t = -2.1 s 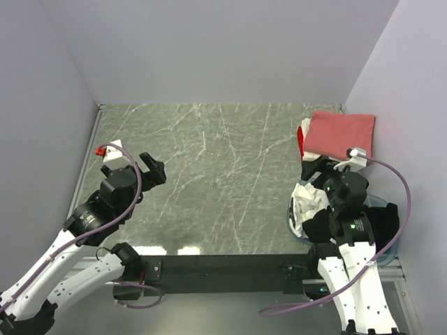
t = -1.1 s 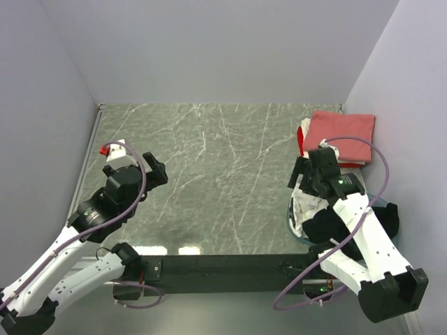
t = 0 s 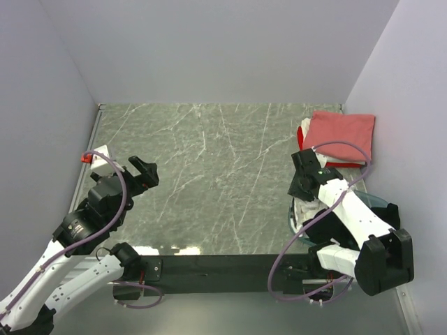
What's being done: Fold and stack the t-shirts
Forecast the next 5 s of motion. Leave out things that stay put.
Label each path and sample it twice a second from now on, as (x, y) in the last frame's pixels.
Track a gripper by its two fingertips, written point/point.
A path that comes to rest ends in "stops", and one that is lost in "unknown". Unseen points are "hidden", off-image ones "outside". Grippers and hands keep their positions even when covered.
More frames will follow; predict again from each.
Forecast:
white t-shirt with robot arm print: (312, 209) (313, 206) (306, 176) (301, 152) (297, 128) (281, 131) (256, 155) (231, 178) (219, 189) stops
robot's left gripper: (130, 173)/(155, 164) (131, 173)/(156, 164) (132, 173)/(157, 164) (134, 173)/(159, 164) (135, 173)/(160, 164) (137, 171)/(162, 163) (148, 169)/(171, 163) (196, 173)/(219, 175) (211, 170)/(233, 173) (214, 175)/(230, 177) (216, 178)/(221, 178)
robot's right gripper: (294, 195)/(301, 197) (301, 185)/(301, 185) (317, 153)/(317, 153) (337, 116)/(337, 116) (329, 77)/(329, 77) (254, 97)/(254, 97) (236, 156)/(258, 156) (246, 176)/(265, 179) (240, 186)/(257, 189) (240, 190)/(255, 193) (240, 193)/(253, 195)

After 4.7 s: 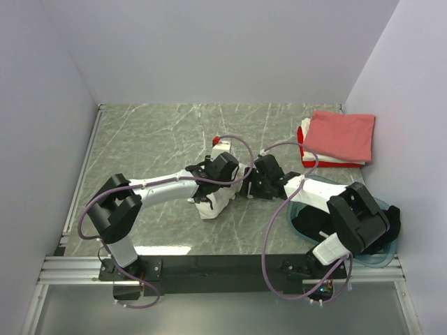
white t-shirt with robot arm print: (219, 189) (219, 188) (219, 180) (208, 181) (212, 195) (212, 195) (212, 195) (214, 192) (210, 154) (213, 163) (216, 176)
robot's left gripper: (215, 176)/(226, 177) (217, 176)/(217, 176) (160, 145)/(160, 145) (114, 157)/(137, 144) (148, 169)/(171, 162) (143, 187)/(163, 179) (147, 197)/(161, 190) (156, 188)/(156, 188) (133, 120)/(133, 120) (129, 187)/(140, 176) (144, 177)/(158, 167)
robot's right gripper: (240, 193)/(255, 196) (247, 194)/(247, 194) (266, 151)/(266, 151) (290, 142)/(290, 142) (274, 186)/(274, 186) (271, 184)/(271, 184) (268, 183)/(268, 183) (271, 177)/(271, 177) (297, 104)/(297, 104) (271, 181)/(271, 181) (255, 194)/(255, 194)

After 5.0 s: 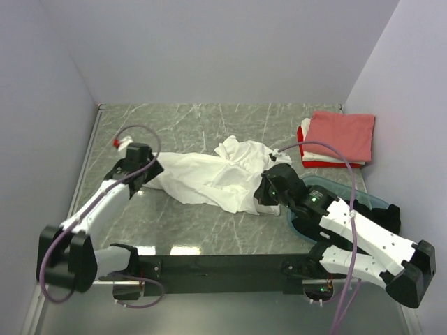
white t-shirt with robot arm print: (217, 176) (217, 176) (217, 176) (217, 174) (208, 153) (211, 159) (218, 176) (218, 176) (208, 123) (220, 144) (220, 211)
robot's left gripper: (144, 177)/(158, 167) (160, 172)/(174, 167) (165, 175)/(165, 175) (135, 153)/(135, 153) (106, 122)/(106, 122) (68, 109)/(68, 109) (61, 111)/(61, 111) (114, 95)/(114, 95) (93, 77)/(93, 77) (57, 97)/(57, 97) (34, 113)/(34, 113)
robot's right gripper: (255, 194)/(255, 194) (252, 194)/(252, 194) (253, 194)/(253, 194) (261, 187)/(261, 187) (283, 136)/(283, 136) (319, 109)/(319, 109) (361, 121)/(361, 121) (302, 81)/(302, 81) (318, 61)/(318, 61) (367, 90)/(367, 90) (412, 104)/(412, 104)

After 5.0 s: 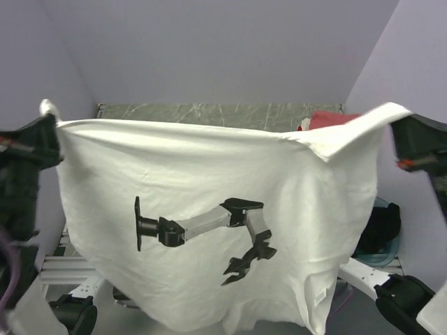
white t-shirt with robot arm print: (220, 216) (208, 212) (211, 207) (211, 207) (211, 207) (209, 204) stops
robot's left gripper: (51, 111)/(51, 111) (122, 152)/(133, 146) (115, 134)/(134, 119) (134, 165)/(153, 153) (138, 164)/(155, 151) (139, 157)/(155, 144) (139, 155)/(155, 143) (138, 156)/(155, 144) (138, 156)/(155, 144) (139, 156)/(157, 144) (150, 171)/(168, 160)
robot's right gripper: (385, 99)/(385, 99) (267, 109)/(267, 109) (255, 121)/(272, 124) (246, 133)/(261, 135) (241, 150)/(255, 152) (234, 140)/(248, 142) (227, 141)/(241, 143) (223, 138)/(237, 141) (210, 131)/(222, 135) (220, 138)/(232, 141) (250, 162)/(264, 165)

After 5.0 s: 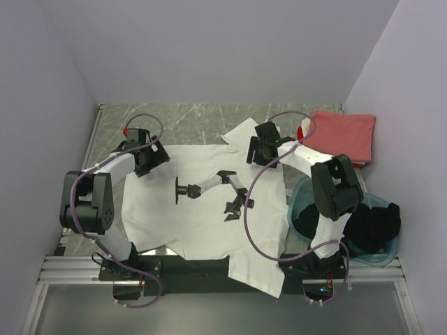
white t-shirt with robot arm print: (208, 203) (205, 198) (198, 191) (195, 188) stops
robot's left gripper: (150, 171)/(168, 160) (146, 162)/(162, 149) (139, 152)/(153, 139) (144, 136)/(162, 124) (162, 128)/(183, 120) (161, 135)/(183, 130) (161, 138)/(183, 133) (163, 139)/(185, 134) stops
robot's right gripper: (250, 162)/(264, 165) (247, 164)/(261, 168) (230, 159)/(244, 162) (252, 146)/(268, 150) (259, 170)/(273, 176) (256, 165)/(260, 167) (237, 158)/(242, 159) (255, 162)/(268, 166) (258, 154)/(268, 159) (256, 155)/(263, 158) (264, 152)/(264, 152)

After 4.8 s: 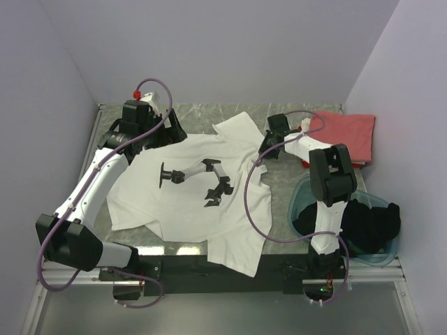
white t-shirt with robot arm print: (193, 188) (197, 184) (200, 180) (200, 180) (201, 181) (201, 181) (201, 181) (201, 181) (201, 180) (201, 177) (202, 174)
robot's left gripper: (164, 141)/(186, 136) (165, 141)/(187, 136) (167, 143)/(188, 138) (167, 146)/(188, 141) (167, 147)/(188, 141) (165, 147)/(187, 141) (148, 151)/(168, 142) (149, 152)/(168, 145) (149, 151)/(169, 143) (152, 144)/(171, 137) (146, 141)/(166, 133)
robot's right gripper: (260, 156)/(260, 156) (250, 121)/(253, 122) (248, 144)/(260, 147) (251, 154)/(263, 157) (257, 162)/(269, 165) (258, 172)/(271, 175) (247, 148)/(261, 150) (238, 138)/(251, 141) (239, 140)/(251, 142) (241, 135)/(253, 139) (247, 135)/(258, 138)

